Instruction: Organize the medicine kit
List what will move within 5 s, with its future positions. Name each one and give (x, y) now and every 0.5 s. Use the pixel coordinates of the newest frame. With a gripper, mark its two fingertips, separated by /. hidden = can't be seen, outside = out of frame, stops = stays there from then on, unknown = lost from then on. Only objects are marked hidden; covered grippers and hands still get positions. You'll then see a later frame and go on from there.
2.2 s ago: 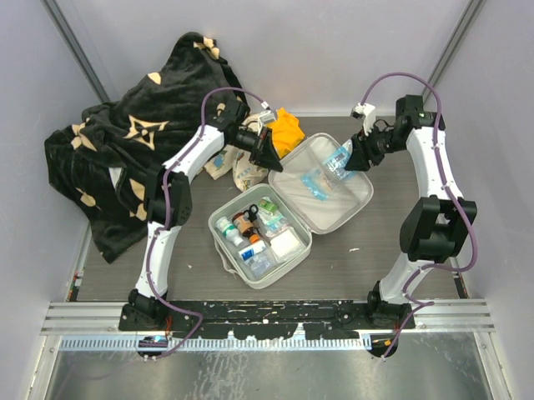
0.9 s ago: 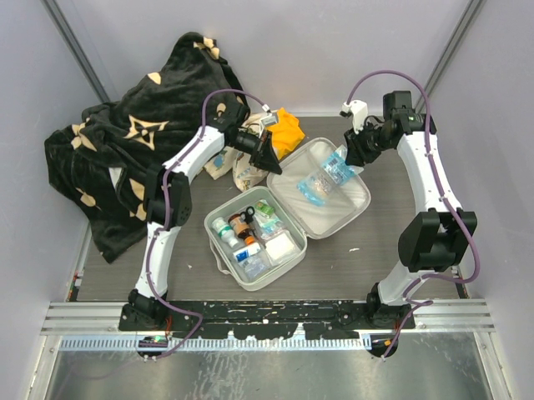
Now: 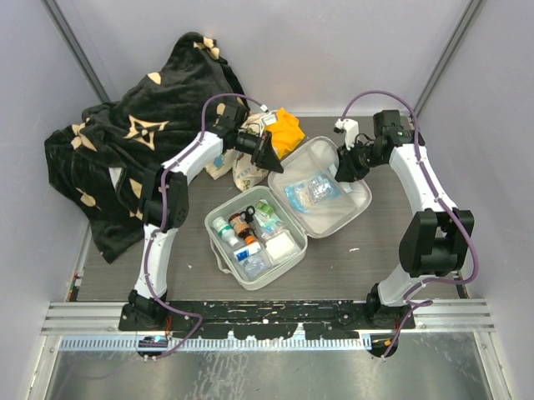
white medicine kit case: (288, 212) (288, 212) (289, 212) (289, 212) (289, 212) (289, 211) (301, 197) (315, 181) (305, 189) (291, 201) (287, 208)
blue and clear plastic packet: (318, 188) (318, 188) (318, 187) (318, 185) (319, 183) (319, 182) (327, 167) (336, 150) (319, 158) (296, 169) hidden
left gripper: (281, 173)/(284, 171) (281, 174)/(284, 171) (281, 174)/(284, 172) (281, 173)/(284, 171) (281, 173)/(284, 170) (281, 173)/(284, 171) (266, 167)/(270, 164) (248, 160)/(253, 156) (233, 176)/(242, 172) (222, 183)/(232, 178) (216, 179)/(228, 173)
right gripper: (335, 179)/(339, 182) (332, 172)/(336, 175) (329, 169)/(338, 171) (339, 172)/(355, 176) (353, 187)/(371, 190) (353, 193)/(361, 195) (363, 172)/(366, 174) (372, 149)/(375, 152) (345, 162)/(356, 165) (309, 183)/(331, 188) (305, 199)/(330, 203)

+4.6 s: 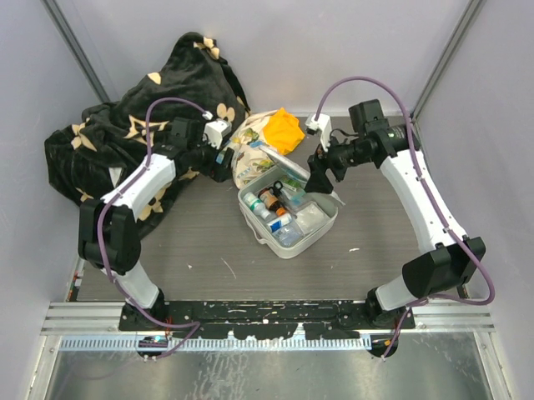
white medicine kit case: (289, 203) (287, 209) (287, 209) (287, 209) (282, 211) (276, 213) (271, 215) (266, 217) (261, 218) (255, 220) (254, 221)
left gripper: (220, 182)/(231, 177) (216, 179)/(228, 173) (229, 192)/(239, 187) (240, 200)/(248, 197) (244, 211)/(252, 205) (248, 221)/(255, 212) (252, 232)/(259, 220) (256, 242)/(263, 228) (260, 253)/(266, 236) (264, 263)/(270, 243) (264, 265)/(271, 247)
right gripper: (305, 191)/(327, 193) (305, 201)/(331, 206) (312, 198)/(332, 201) (313, 203)/(330, 204) (312, 208)/(330, 209) (311, 213)/(330, 215) (311, 218)/(330, 221) (310, 223)/(330, 227) (309, 228)/(330, 233) (308, 233)/(330, 239) (308, 236)/(330, 241)

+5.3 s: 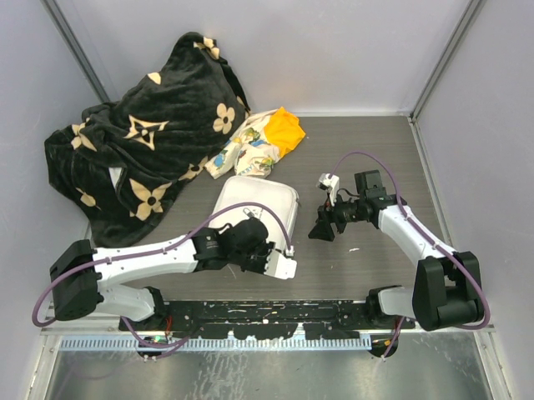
left gripper: (264, 263)/(270, 248) (269, 267)/(275, 254) (269, 265)/(274, 258) (270, 264)/(274, 258) (270, 263)/(274, 257) (272, 259)/(274, 255) (274, 254)/(273, 252) (275, 251)/(272, 251) (275, 251)/(272, 250) (275, 253)/(272, 252) (274, 255)/(265, 254)

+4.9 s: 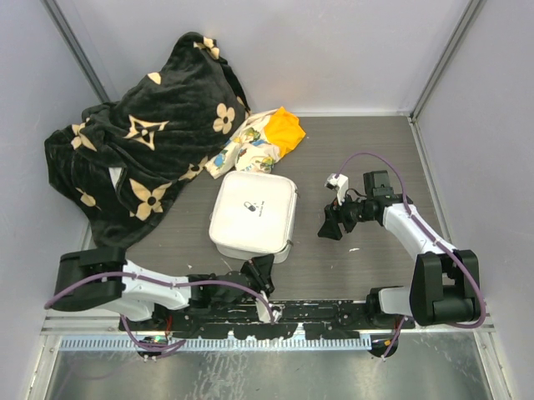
left gripper: (275, 255)/(271, 254) (273, 253)/(256, 250) (276, 247)/(268, 238) (277, 245)/(272, 233) (278, 242)/(274, 232) (279, 239)/(276, 231) (282, 238)/(278, 231) (284, 237)/(280, 231) (284, 238)/(281, 231) (272, 250)/(272, 230) (261, 262)/(263, 229)
right gripper: (317, 235)/(339, 240) (317, 235)/(338, 240) (315, 233)/(337, 238) (315, 233)/(337, 238) (315, 234)/(337, 239) (315, 234)/(337, 239) (315, 234)/(337, 239) (316, 235)/(338, 240) (315, 236)/(336, 241) (303, 238)/(324, 242) (291, 240)/(311, 243)

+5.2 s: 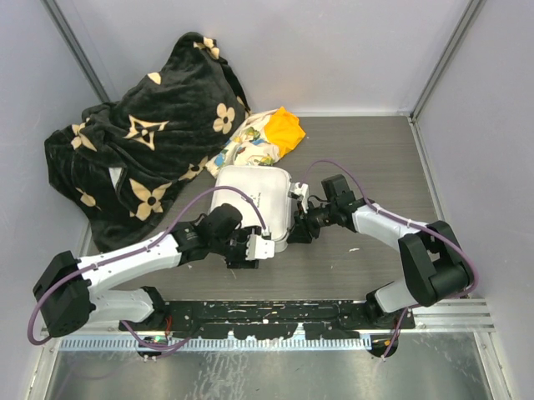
white medicine kit case: (251, 208) (255, 206) (258, 204) (261, 202) (266, 199) (271, 196) (272, 196) (272, 196) (278, 197) (280, 198) (282, 199)
left gripper: (257, 267)/(260, 228) (261, 261)/(264, 223) (266, 256)/(268, 218) (262, 246)/(264, 214) (260, 238)/(262, 219) (260, 234)/(262, 224) (259, 234)/(261, 225) (259, 234)/(261, 225) (261, 235)/(263, 224) (269, 244)/(270, 204) (254, 245)/(261, 197)
right gripper: (287, 241)/(307, 243) (294, 232)/(307, 235) (302, 223)/(308, 226) (306, 220)/(310, 222) (311, 220)/(315, 222) (315, 221)/(318, 223) (315, 223)/(317, 225) (310, 228)/(313, 230) (300, 236)/(303, 238) (303, 235)/(307, 238) (309, 234)/(313, 237)

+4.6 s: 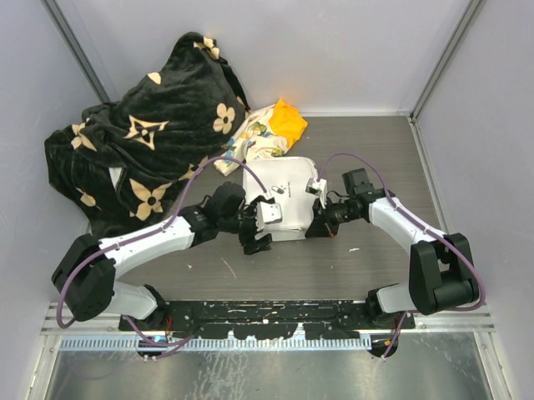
white medicine kit case: (280, 198) (283, 199) (290, 196) (295, 196) (300, 197) (304, 197) (303, 197) (303, 197) (302, 196) (298, 194) (294, 192)
left gripper: (270, 247)/(272, 200) (250, 244)/(258, 196) (258, 232)/(271, 201) (272, 227)/(279, 207) (279, 227)/(283, 214) (282, 224)/(284, 215) (275, 208)/(279, 201) (268, 192)/(274, 188) (261, 181)/(268, 178) (255, 189)/(260, 185) (250, 195)/(253, 192)
right gripper: (305, 235)/(308, 238) (310, 234)/(314, 237) (324, 228)/(327, 231) (329, 229)/(332, 231) (323, 234)/(326, 237) (317, 239)/(320, 241) (318, 237)/(321, 240) (319, 235)/(323, 238) (321, 233)/(324, 236) (326, 226)/(329, 228) (330, 220)/(333, 223)

